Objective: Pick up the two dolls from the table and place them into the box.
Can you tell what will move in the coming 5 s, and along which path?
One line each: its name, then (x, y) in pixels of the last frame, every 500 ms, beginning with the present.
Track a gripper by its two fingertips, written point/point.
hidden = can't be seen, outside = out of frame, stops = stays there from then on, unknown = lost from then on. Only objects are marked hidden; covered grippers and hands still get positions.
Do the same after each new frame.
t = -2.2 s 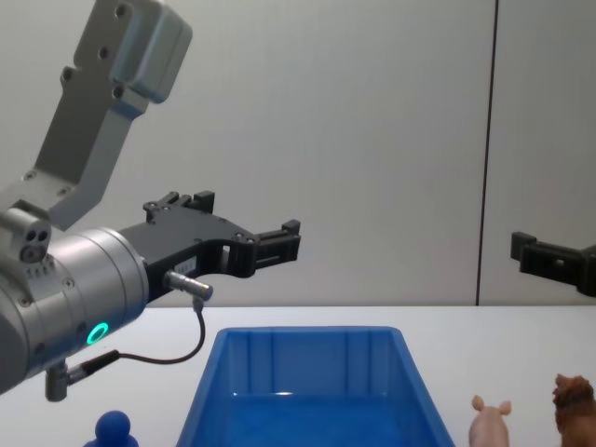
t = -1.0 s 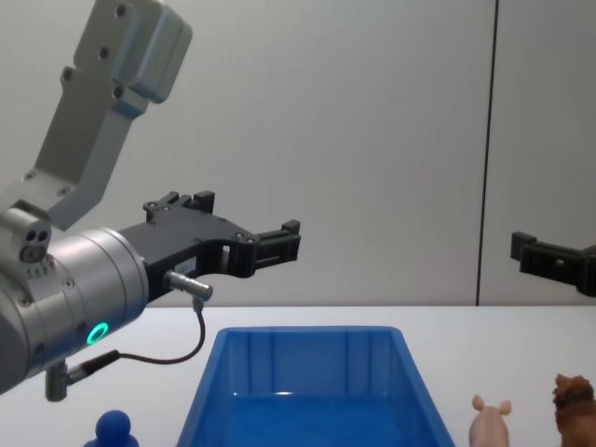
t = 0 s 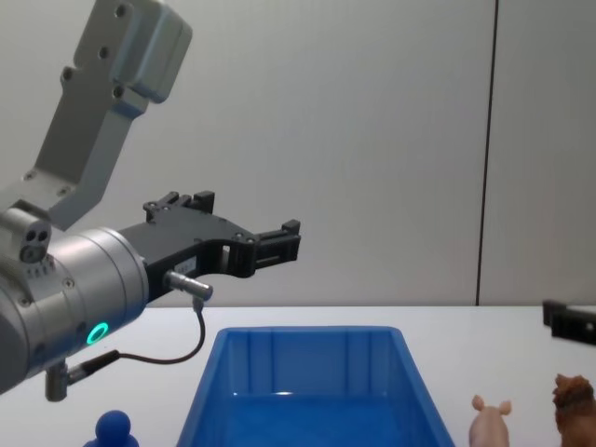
brown toy lion: (579, 422) (579, 422) (579, 422) (574, 420) (535, 380) (476, 317) (378, 338) (283, 427) stops
right gripper: (549, 315)/(594, 304) (547, 384)/(594, 368) (551, 432)/(594, 417) (562, 445)/(594, 436) (531, 408)/(561, 399) (471, 343)/(503, 333) (399, 310)/(439, 299) (342, 319)/(404, 306) (361, 317)/(438, 303) (413, 318)/(496, 304) (447, 361)/(534, 345)

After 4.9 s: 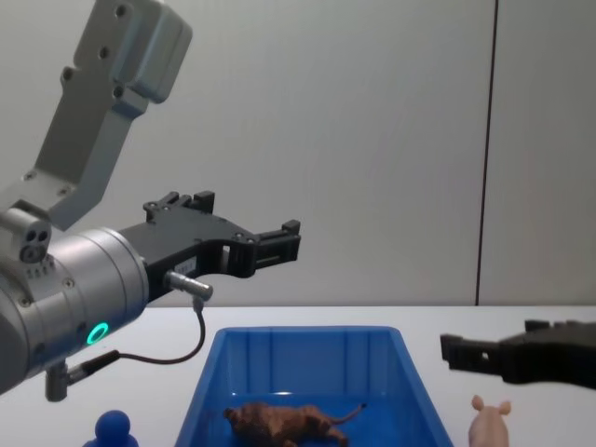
pink toy pig: (489, 431) (489, 431) (489, 431) (489, 431) (489, 431) (489, 431) (491, 432) (495, 433) (499, 434) (489, 434) (471, 422)
right gripper: (448, 348)/(535, 333) (444, 412)/(531, 392) (452, 445)/(541, 445) (475, 445)/(565, 440) (466, 445)/(554, 439) (449, 445)/(534, 441) (453, 445)/(533, 440) (468, 445)/(543, 437) (483, 445)/(554, 434) (479, 445)/(532, 438) (464, 433)/(501, 429)

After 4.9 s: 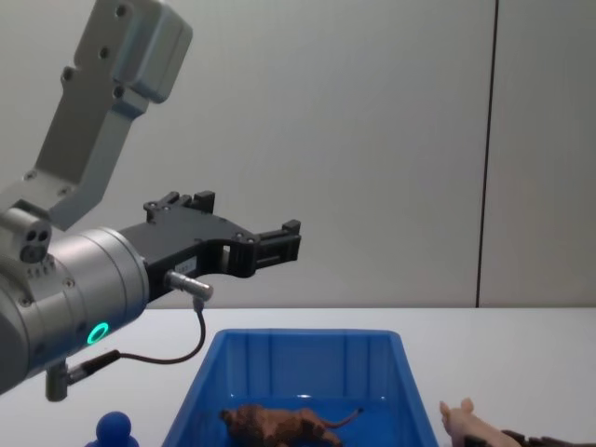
pink toy pig: (478, 435) (442, 369) (406, 303) (371, 321) (358, 425) (356, 445) stops
left gripper: (207, 207)/(293, 239) (207, 207)/(293, 239) (207, 207)/(293, 239) (207, 207)/(293, 239) (207, 207)/(293, 239) (207, 207)/(293, 239) (207, 207)/(293, 239) (189, 216)/(275, 249) (145, 248)/(231, 278) (107, 290)/(192, 318) (88, 331)/(172, 358)
right gripper: (471, 445)/(508, 443) (434, 378)/(471, 373) (397, 309)/(434, 302) (354, 288)/(401, 279) (332, 295)/(405, 284) (378, 285)/(460, 274) (443, 283)/(532, 272) (473, 283)/(565, 272) (482, 284)/(575, 272) stops

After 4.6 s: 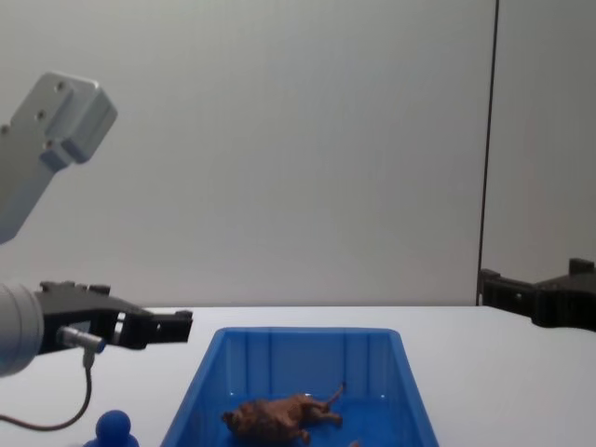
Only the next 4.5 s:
blue toy duck: (112, 440) (112, 440) (112, 440) (112, 440) (113, 438) (121, 416) (142, 330) (178, 333) (224, 396) (262, 445)
left gripper: (101, 299)/(185, 326) (85, 339)/(169, 366) (69, 379)/(153, 406) (83, 399)/(151, 422) (102, 414)/(141, 429) (112, 395)/(140, 404) (132, 309)/(158, 316) (167, 254)/(203, 261) (213, 219)/(267, 226) (250, 191)/(319, 198)

